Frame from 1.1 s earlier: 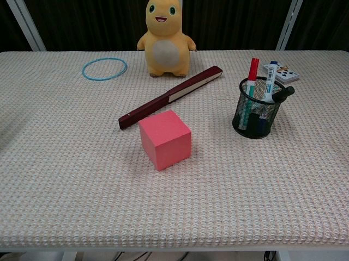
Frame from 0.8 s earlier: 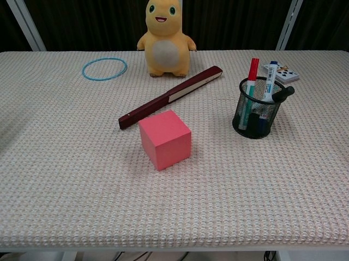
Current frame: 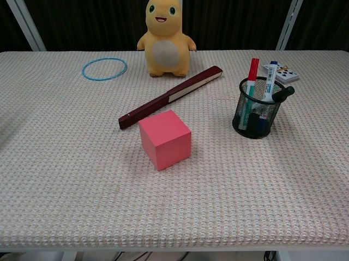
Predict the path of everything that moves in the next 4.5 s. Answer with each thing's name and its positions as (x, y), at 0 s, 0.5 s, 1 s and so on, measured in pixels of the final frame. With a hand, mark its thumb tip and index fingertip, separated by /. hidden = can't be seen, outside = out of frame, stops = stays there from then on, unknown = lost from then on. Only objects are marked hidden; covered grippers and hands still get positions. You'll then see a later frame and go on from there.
white marker with black cap: (267, 103) (267, 103) (267, 103) (267, 103) (268, 102) (283, 81) (332, 57) (327, 98) (326, 118) (324, 137)
green and white marker with red cap: (249, 94) (249, 94) (249, 94) (249, 94) (249, 94) (252, 94) (257, 95) stops
right robot hand: outside (296, 99)/(275, 73) (291, 99)/(278, 83) (289, 100)/(278, 87) (288, 98)/(280, 88) (291, 84)/(284, 74) outside (348, 89)/(345, 77) outside outside

